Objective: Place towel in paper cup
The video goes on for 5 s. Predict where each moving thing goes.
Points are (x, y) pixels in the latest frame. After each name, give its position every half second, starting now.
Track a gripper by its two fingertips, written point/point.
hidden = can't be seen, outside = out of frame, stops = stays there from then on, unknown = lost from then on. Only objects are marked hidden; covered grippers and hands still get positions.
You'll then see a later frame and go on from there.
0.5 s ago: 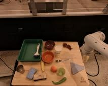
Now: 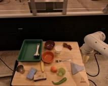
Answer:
robot's right gripper: (84, 63)/(81, 50) (84, 63)/(81, 50) (84, 63)/(81, 51) (82, 65)/(79, 53) (81, 68)/(78, 56) (80, 71)/(77, 59) (80, 74)/(77, 62) (80, 75)/(77, 64) (80, 76)/(77, 64) stops

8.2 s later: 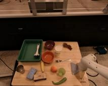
gray folded towel: (76, 68) (76, 68) (76, 68) (76, 68) (75, 66) (74, 65) (74, 63) (73, 61) (72, 60) (72, 58) (71, 56)
robot's right gripper: (81, 77)/(78, 65) (80, 76)/(76, 64) (79, 75)/(75, 64) (78, 74)/(75, 66) (77, 70)/(77, 69) (78, 68)/(78, 67) (79, 66)/(79, 65) (79, 65)/(79, 64) (76, 63)/(76, 62) (75, 61)/(74, 60) (73, 59)/(73, 58)

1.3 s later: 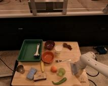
gray folded towel: (76, 69) (75, 67) (75, 65) (74, 64) (73, 62) (73, 60) (72, 59) (71, 57) (71, 55) (70, 54) (69, 52)
robot's right gripper: (79, 75)/(75, 65) (77, 71)/(76, 68) (77, 69)/(77, 68) (79, 67)/(78, 66) (80, 65)/(80, 65) (77, 63)/(76, 63) (75, 62)/(74, 61) (74, 60)/(73, 59) (72, 58)/(72, 57) (71, 55)/(71, 54) (70, 52)/(69, 51)

